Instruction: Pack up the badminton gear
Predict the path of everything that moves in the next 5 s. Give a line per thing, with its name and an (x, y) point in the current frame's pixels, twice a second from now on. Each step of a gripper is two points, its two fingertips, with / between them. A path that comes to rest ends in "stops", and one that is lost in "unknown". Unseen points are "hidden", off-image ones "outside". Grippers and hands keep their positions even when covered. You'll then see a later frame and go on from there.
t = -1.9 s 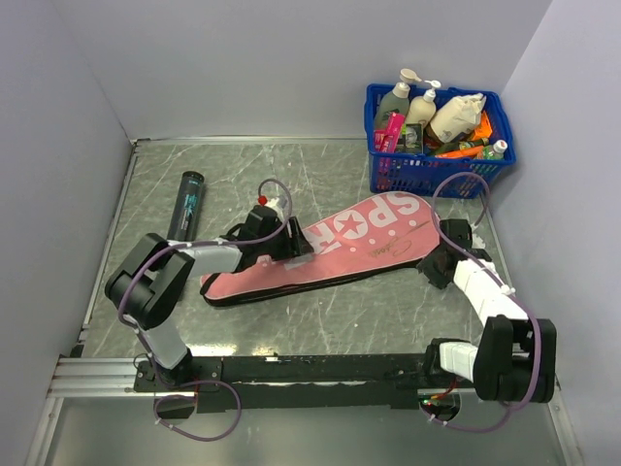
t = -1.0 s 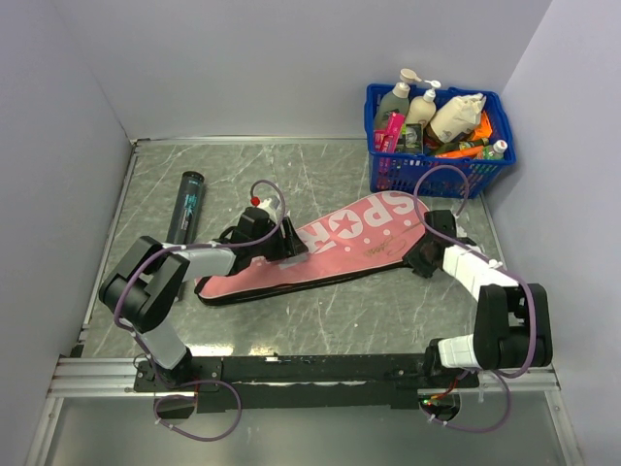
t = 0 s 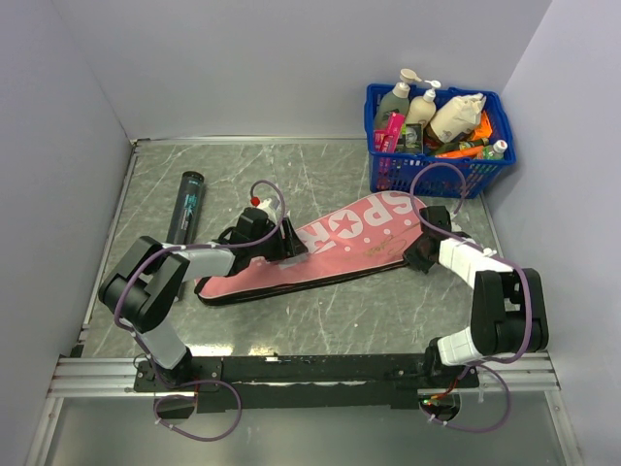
robot's right gripper: (408, 263)/(408, 263) (405, 263)/(405, 263) (383, 271)/(383, 271) (336, 276)/(336, 276) (299, 282)/(299, 282) (330, 280)/(340, 282) (349, 292)/(359, 292) (343, 285)/(353, 285) (344, 279)/(350, 279) (342, 279)/(342, 279) (291, 294)/(291, 294)

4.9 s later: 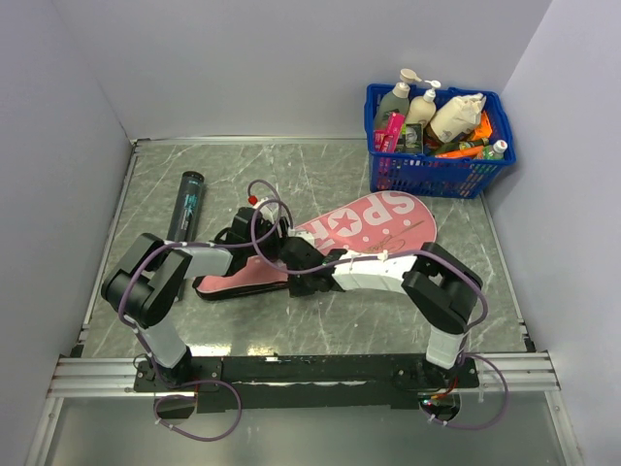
pink racket bag: (333, 245) (337, 254) (350, 263) (357, 268) (364, 269) (370, 268) (373, 269) (381, 269) (392, 268) (401, 271) (402, 271)
robot's left gripper: (290, 252)/(305, 249) (279, 255)/(298, 253) (255, 286)/(274, 282) (248, 304)/(269, 299) (273, 305)/(273, 305) (280, 303)/(280, 303) (281, 303)/(281, 303) (274, 305)/(290, 306) (274, 314)/(294, 318) (278, 346)/(298, 353) (281, 350)/(294, 353)
robot's right gripper: (292, 293)/(292, 293) (302, 301)/(302, 301) (342, 305)/(342, 305) (362, 305)/(362, 305) (362, 309)/(362, 309) (319, 327)/(319, 327) (266, 355)/(266, 355) (263, 356)/(263, 356) (304, 358)/(304, 358) (317, 368)/(317, 368) (297, 376)/(297, 376)

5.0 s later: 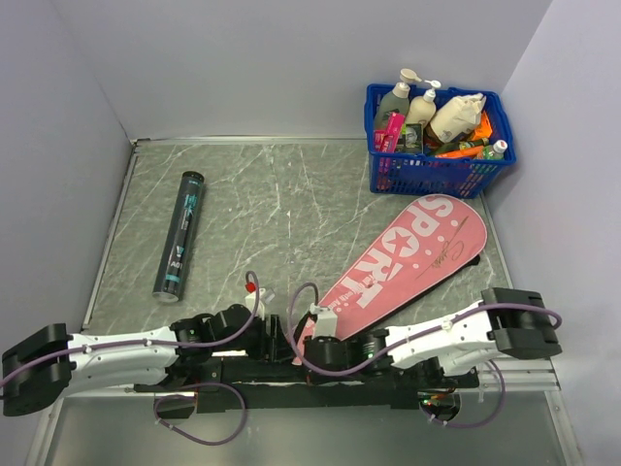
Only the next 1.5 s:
pink racket bag: (402, 271) (407, 279) (410, 281) (412, 284)
robot's left gripper: (280, 350)/(295, 353) (282, 349)/(288, 350) (280, 346)/(285, 346) (260, 298)/(266, 297)
robot's right gripper: (298, 375)/(298, 375) (287, 376)/(287, 376) (262, 371)/(283, 366) (297, 348)/(327, 343)

